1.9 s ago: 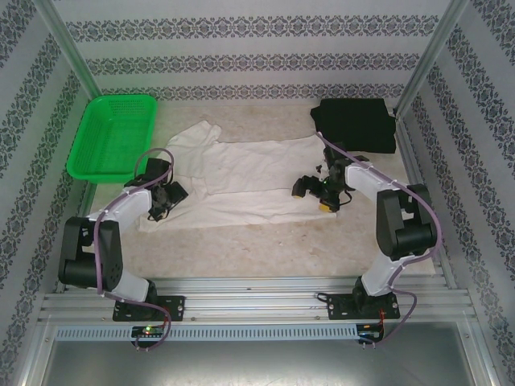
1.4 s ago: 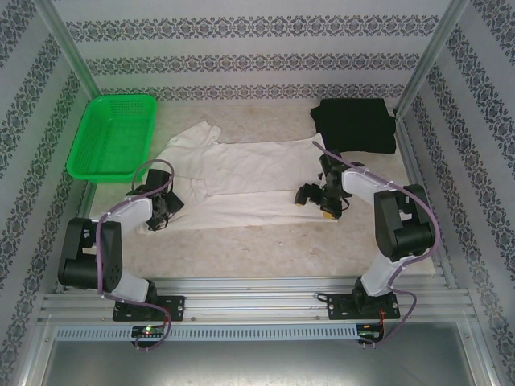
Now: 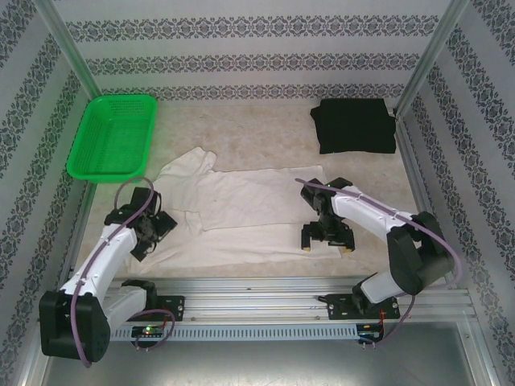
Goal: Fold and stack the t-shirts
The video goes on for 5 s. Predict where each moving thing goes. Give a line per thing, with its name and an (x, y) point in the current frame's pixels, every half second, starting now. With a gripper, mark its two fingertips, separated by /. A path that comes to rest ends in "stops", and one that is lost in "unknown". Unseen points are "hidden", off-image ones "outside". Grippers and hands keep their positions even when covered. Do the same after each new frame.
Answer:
robot's left gripper: (146, 250)/(168, 228) (160, 170)/(185, 154) (174, 138)/(198, 131) (168, 141)/(190, 134) (178, 149)/(195, 143) (187, 149)/(200, 145) (196, 149)/(197, 149) (185, 132)/(185, 132) (185, 142)/(185, 142) (176, 133)/(177, 133) (172, 140)/(172, 140)
robot's right gripper: (311, 249)/(342, 251) (326, 169)/(353, 179) (316, 157)/(332, 163) (312, 162)/(324, 167) (314, 167)/(317, 168) (313, 168)/(314, 169) (313, 168)/(314, 169) (313, 168)/(314, 169) (314, 168)/(315, 168) (318, 156)/(319, 156) (320, 163)/(321, 163)

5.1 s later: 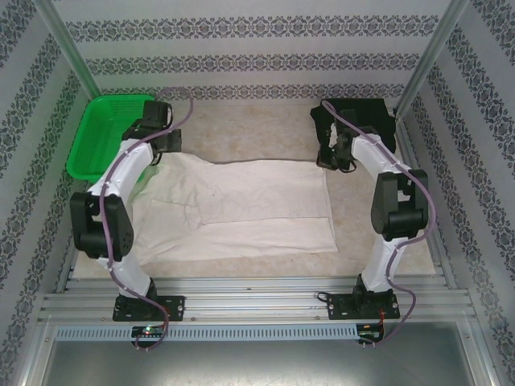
white t-shirt: (228, 208) (228, 218) (228, 223) (228, 225) stops
robot's left gripper: (170, 141)/(170, 141) (165, 175)/(165, 175) (159, 193)/(160, 193) (157, 205)/(158, 205) (157, 215)/(158, 214) (139, 221)/(160, 210) (156, 218)/(169, 211) (162, 218)/(168, 214) (157, 231)/(166, 224) (160, 223)/(167, 218) (165, 223)/(172, 219)
robot's right gripper: (322, 165)/(322, 165) (325, 185)/(326, 185) (327, 202)/(328, 202) (328, 211)/(329, 211) (328, 217)/(329, 218) (322, 204)/(342, 211) (297, 192)/(321, 196) stops

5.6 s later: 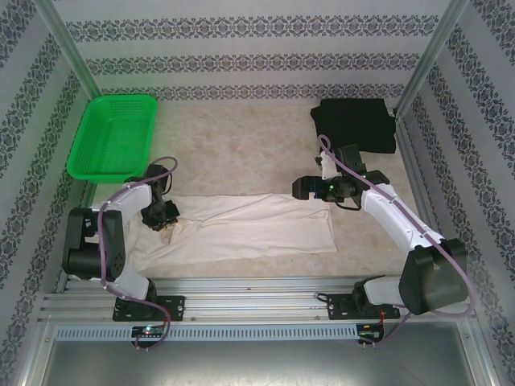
robot's left gripper: (166, 227)/(172, 224) (167, 230)/(170, 228) (167, 227)/(173, 224) (168, 232)/(174, 229) (169, 230)/(169, 229) (164, 237)/(164, 237) (162, 235)/(167, 232) (162, 227)/(169, 223) (165, 228)/(167, 227) (163, 228)/(163, 228) (156, 239)/(157, 239)

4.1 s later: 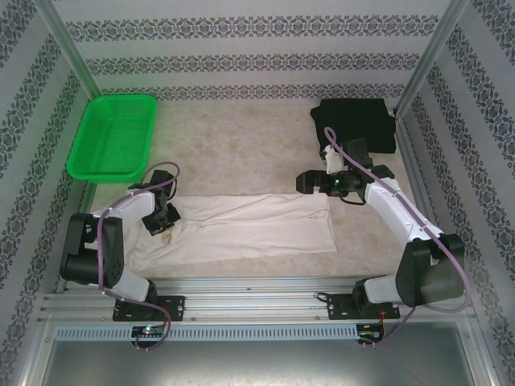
robot's left gripper: (166, 228)/(167, 227) (162, 229)/(162, 229) (153, 244)/(154, 243) (131, 266)/(140, 254) (150, 234)/(157, 228) (157, 250)/(161, 247) (155, 231)/(165, 222) (176, 218)/(185, 212) (174, 221)/(183, 215) (176, 223)/(183, 219) (180, 218)/(181, 217)
robot's right gripper: (298, 185)/(320, 188) (297, 185)/(319, 187) (297, 184)/(319, 187) (296, 183)/(318, 186) (297, 183)/(319, 186) (299, 182)/(321, 185) (299, 180)/(321, 183) (299, 179)/(321, 181) (280, 196)/(300, 192) stops

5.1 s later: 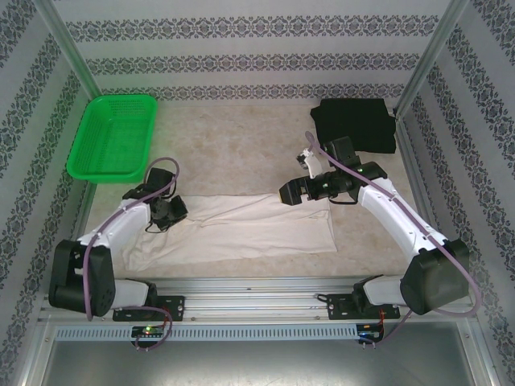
white t-shirt: (225, 228) (225, 228) (226, 228) (227, 227) (228, 226) (236, 209) (240, 199) (242, 198) (243, 196) (243, 195) (240, 192)
robot's left gripper: (181, 217)/(182, 216) (190, 234)/(191, 234) (202, 245)/(211, 239) (173, 228)/(187, 217) (167, 230)/(180, 222) (188, 185)/(200, 179) (207, 151)/(219, 146) (224, 139)/(237, 134) (208, 125)/(225, 116) (198, 214)/(217, 206) (212, 192)/(229, 186)
robot's right gripper: (280, 196)/(299, 191) (279, 195)/(299, 190) (284, 193)/(305, 191) (283, 192)/(305, 192) (280, 207)/(303, 211) (281, 207)/(304, 216) (272, 222)/(294, 233) (244, 242)/(269, 254) (287, 223)/(312, 236) (284, 238)/(307, 246) (280, 233)/(302, 241)

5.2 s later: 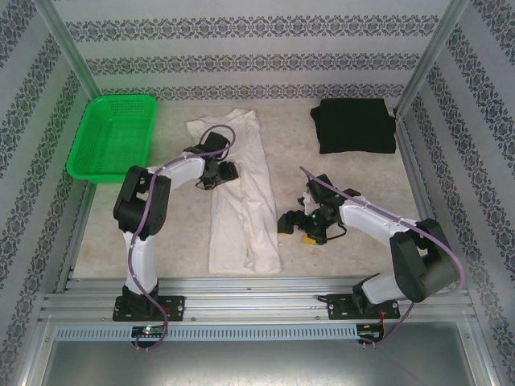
white t-shirt: (239, 190) (237, 186) (237, 186) (237, 186) (237, 186) (237, 186) (236, 186) (235, 184) (231, 176) (229, 170) (229, 166)
robot's left gripper: (215, 184)/(232, 177) (203, 193)/(222, 186) (198, 245)/(216, 237) (201, 260)/(216, 251) (201, 261)/(215, 253) (213, 257)/(220, 253) (217, 254)/(218, 253) (208, 250)/(208, 250) (205, 236)/(205, 236) (191, 209)/(191, 209) (192, 181)/(192, 181)
robot's right gripper: (280, 233)/(302, 241) (272, 237)/(293, 245) (269, 257)/(289, 264) (264, 263)/(281, 270) (266, 263)/(280, 269) (271, 266)/(279, 269) (271, 262)/(271, 262) (267, 250)/(268, 250) (268, 233)/(269, 234) (260, 193)/(261, 193) (255, 174)/(256, 174)

